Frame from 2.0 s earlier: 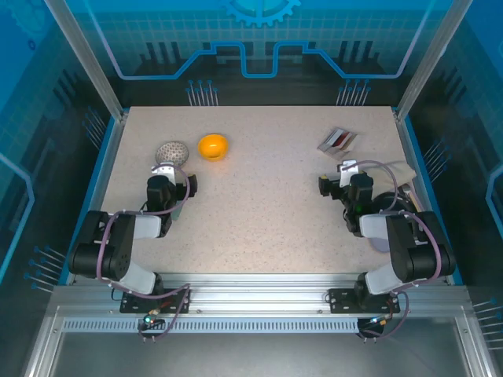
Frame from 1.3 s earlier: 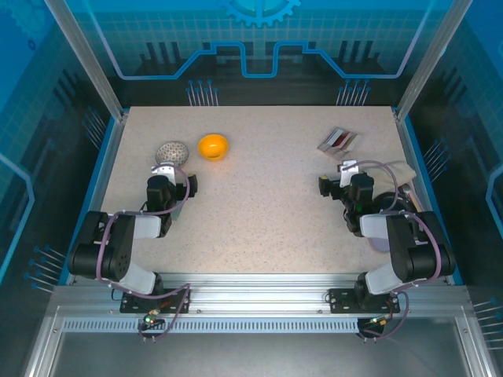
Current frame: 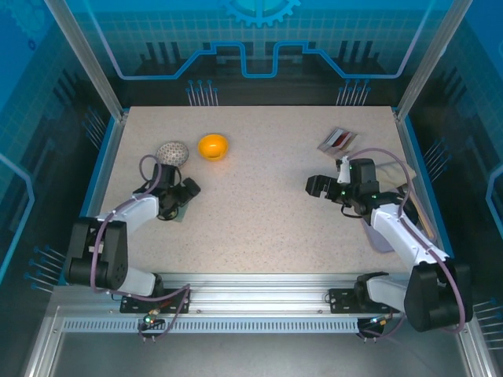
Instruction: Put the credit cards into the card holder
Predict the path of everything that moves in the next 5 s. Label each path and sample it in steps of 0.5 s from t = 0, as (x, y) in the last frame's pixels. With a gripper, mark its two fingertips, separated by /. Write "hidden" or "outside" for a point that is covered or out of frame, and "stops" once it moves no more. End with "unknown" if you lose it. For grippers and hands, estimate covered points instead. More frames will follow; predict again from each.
green card holder: (176, 205) (220, 210) (258, 214) (258, 214) (258, 214) (262, 214) (266, 212) (270, 211) (273, 211) (286, 210) (290, 210)
robot's left gripper: (175, 208)/(194, 191) (243, 208)/(267, 202) (232, 202)/(254, 191) (228, 213)/(247, 202) (241, 216)/(256, 207) (249, 217)/(256, 213) (256, 213)/(257, 213) (259, 211)/(260, 211) (259, 214)/(259, 214) (256, 218)/(258, 217) (265, 212)/(273, 208)
robot's right gripper: (309, 184)/(331, 190) (312, 188)/(335, 195) (297, 192)/(310, 196) (262, 208)/(269, 209) (265, 215)/(270, 215) (267, 214)/(273, 215) (271, 212)/(278, 213) (269, 210)/(280, 210) (279, 212)/(284, 211) (293, 211)/(295, 211) (285, 215)/(288, 215)

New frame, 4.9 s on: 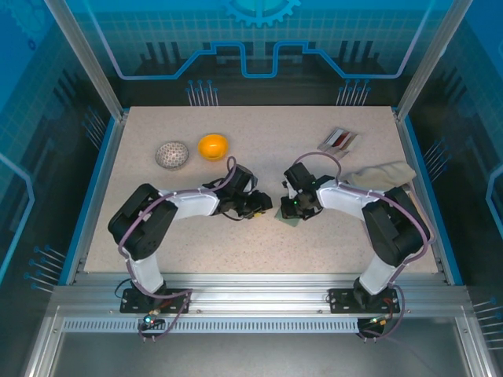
green card holder: (290, 210) (291, 210) (289, 210) (290, 211) (291, 211) (289, 211) (286, 215) (279, 222) stops
robot's left gripper: (264, 211)/(271, 208) (274, 205)/(284, 200) (277, 210)/(287, 207) (281, 212)/(281, 212) (282, 212)/(282, 212) (281, 213)/(281, 213) (275, 218)/(275, 218) (268, 225)/(269, 225) (262, 226)/(269, 223) stops
robot's right gripper: (285, 215)/(288, 215) (294, 202)/(301, 203) (296, 210)/(300, 211) (296, 210)/(300, 211) (288, 208)/(299, 209) (294, 212)/(299, 212) (311, 211)/(311, 211) (310, 220)/(315, 220) (300, 198)/(311, 199) (293, 219)/(300, 218) (300, 228)/(306, 227)

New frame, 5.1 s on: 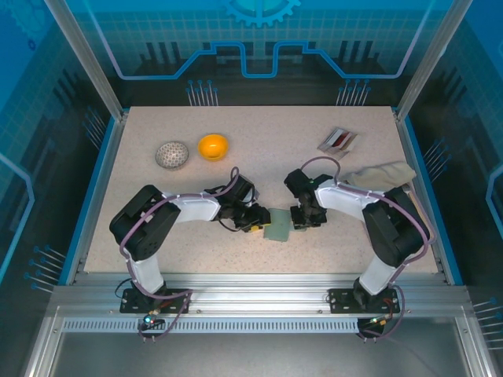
clear box of cards: (338, 143) (338, 143) (338, 143) (337, 143) (336, 144) (331, 148) (315, 161) (284, 179) stops
black credit card: (332, 138) hidden (332, 138) (332, 139) (331, 139) (325, 143) (305, 159) (276, 181) stops
robot's left gripper: (261, 228)/(269, 224) (259, 216)/(269, 212) (253, 208)/(265, 205) (250, 206)/(261, 203) (249, 206)/(261, 202) (249, 206)/(261, 203) (246, 203)/(258, 199) (241, 203)/(252, 199) (239, 203)/(251, 198) (231, 199)/(243, 190) (234, 198)/(245, 188)
robot's right gripper: (300, 226)/(308, 225) (330, 146)/(355, 156) (347, 124)/(367, 139) (342, 129)/(358, 142) (342, 134)/(354, 143) (334, 143)/(345, 148) (316, 156)/(326, 156) (281, 175)/(290, 171) (286, 156)/(300, 150) (271, 179)/(280, 173) (271, 184)/(279, 177)

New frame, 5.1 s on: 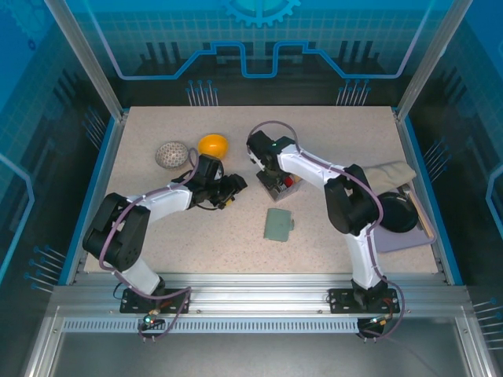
black credit card: (273, 183) (274, 184) (276, 183) (276, 182) (279, 172) (282, 161) (283, 159) (283, 159) (284, 159) (287, 179) (291, 203)
robot's left gripper: (234, 198)/(245, 188) (233, 199)/(244, 188) (233, 198)/(244, 188) (233, 198)/(244, 188) (234, 199)/(245, 188) (247, 179)/(256, 167) (273, 162)/(277, 156) (276, 160)/(276, 160) (277, 159)/(277, 159) (255, 182)/(263, 173) (252, 203)/(264, 196)
robot's right gripper: (271, 184)/(279, 177) (272, 180)/(279, 174) (273, 177)/(276, 174) (274, 176)/(276, 174) (274, 170)/(275, 170) (290, 155)/(290, 155) (285, 154)/(285, 154) (287, 155)/(289, 157) (288, 156)/(289, 157) (295, 182)/(295, 182) (294, 216)/(294, 216)

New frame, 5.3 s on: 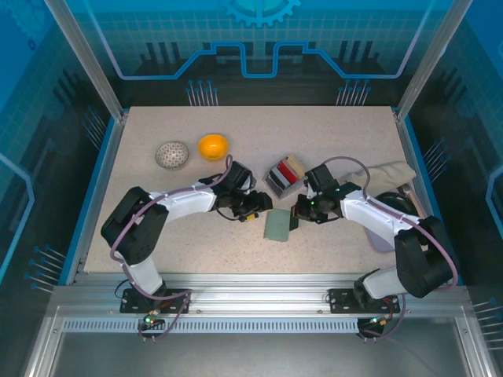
black credit card: (294, 218) (291, 219) (291, 215) (288, 209) (291, 210) (298, 214) (304, 218) (295, 218) (286, 219) stops
robot's left gripper: (258, 216)/(271, 209) (264, 221)/(277, 216) (268, 220)/(282, 215) (269, 215)/(285, 208) (274, 214)/(283, 210) (269, 217)/(271, 216) (265, 221)/(266, 220) (263, 224)/(264, 223) (263, 223)/(265, 222) (255, 224)/(265, 218) (258, 225)/(265, 220)
robot's right gripper: (297, 215)/(297, 215) (294, 216)/(294, 216) (293, 210)/(293, 210) (293, 206)/(293, 206) (288, 205)/(288, 205) (299, 207)/(299, 207) (308, 214)/(308, 214) (309, 214)/(309, 214) (293, 213)/(293, 213) (285, 217)/(285, 217) (286, 216)/(286, 216)

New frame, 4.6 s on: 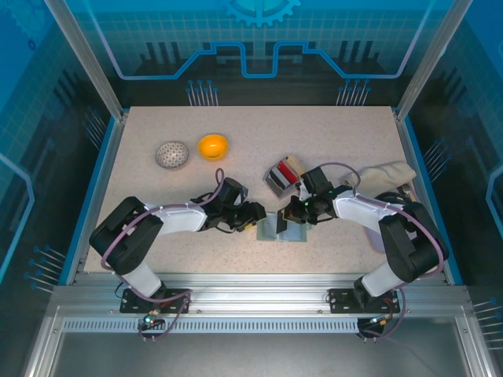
black credit card: (281, 220) (284, 219) (304, 219) (304, 221) (301, 220) (293, 214) (283, 222) (285, 223) (284, 225) (279, 225) (277, 225)
robot's right gripper: (285, 217)/(285, 217) (288, 215)/(288, 215) (307, 215)/(307, 215) (308, 218)/(308, 218) (303, 218)/(303, 218) (294, 210)/(294, 210) (285, 218)/(285, 218) (289, 218)/(289, 218) (289, 223)/(289, 223) (283, 222)/(283, 222) (280, 221)/(285, 223)

